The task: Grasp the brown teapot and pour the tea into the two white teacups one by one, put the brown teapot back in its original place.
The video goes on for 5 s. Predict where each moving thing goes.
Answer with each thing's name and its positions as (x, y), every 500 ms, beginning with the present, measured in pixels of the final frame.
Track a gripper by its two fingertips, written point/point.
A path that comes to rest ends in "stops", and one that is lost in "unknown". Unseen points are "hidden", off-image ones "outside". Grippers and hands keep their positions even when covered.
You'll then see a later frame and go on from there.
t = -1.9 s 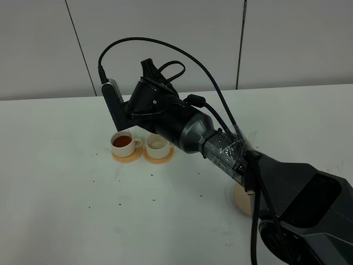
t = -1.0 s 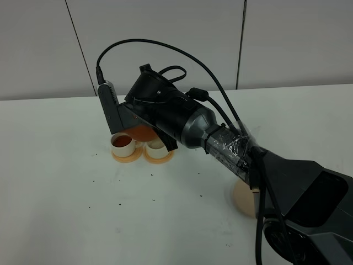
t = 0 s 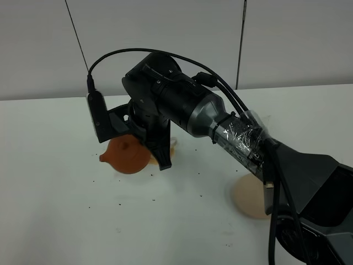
brown teapot: (128, 155) (113, 165) (136, 161) (170, 145) (191, 140) (193, 140) (196, 135) (194, 121) (185, 115) (181, 121) (176, 123)
black robot gripper: (165, 167)/(164, 157) (152, 178)/(153, 168) (160, 176)/(163, 166) (187, 159)/(192, 151) (206, 151)/(211, 144) (207, 151)/(212, 143) (210, 150)/(215, 142) (207, 144)/(211, 135) (200, 144)/(203, 134) (199, 152)/(201, 142) (198, 154)/(199, 144)

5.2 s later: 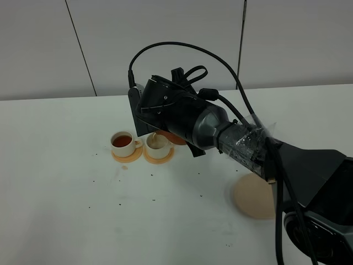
brown teapot: (176, 124) (176, 120) (177, 119) (179, 120) (180, 119) (180, 118) (180, 118) (180, 118) (181, 118) (182, 114) hidden
black robot gripper: (199, 154)/(200, 145) (200, 151)/(202, 141) (202, 149)/(203, 139) (204, 149)/(204, 140) (205, 148)/(206, 138) (206, 147)/(206, 138) (206, 147)/(206, 137) (206, 147)/(206, 137) (206, 146)/(207, 137) (209, 141)/(209, 132) (210, 139)/(210, 130)

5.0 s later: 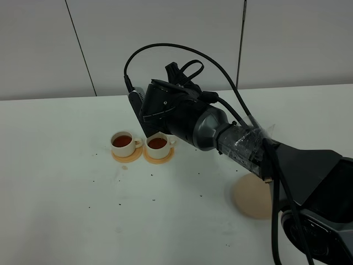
brown teapot: hidden hidden hidden hidden (178, 123) (177, 122) (173, 120) (171, 122) (172, 125) (202, 141) (244, 162)
black robot gripper: (210, 139)/(210, 130) (210, 139)/(210, 130) (210, 139)/(210, 130) (210, 139)/(210, 130) (205, 150)/(206, 140) (204, 144)/(206, 134) (201, 137)/(204, 127) (196, 138)/(199, 128) (195, 141)/(198, 131) (223, 153)/(227, 145) (266, 181)/(271, 172)

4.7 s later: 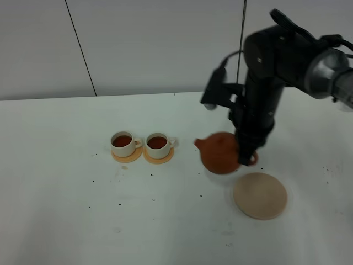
brown teapot: (224, 153) (258, 169) (261, 179) (263, 186) (264, 190) stops
black robot gripper: (244, 163)/(249, 155) (282, 195)/(286, 185) (282, 207)/(286, 197) (281, 217)/(286, 206) (281, 220)/(285, 210) (280, 220)/(290, 208) (283, 211)/(301, 199) outside outside outside outside

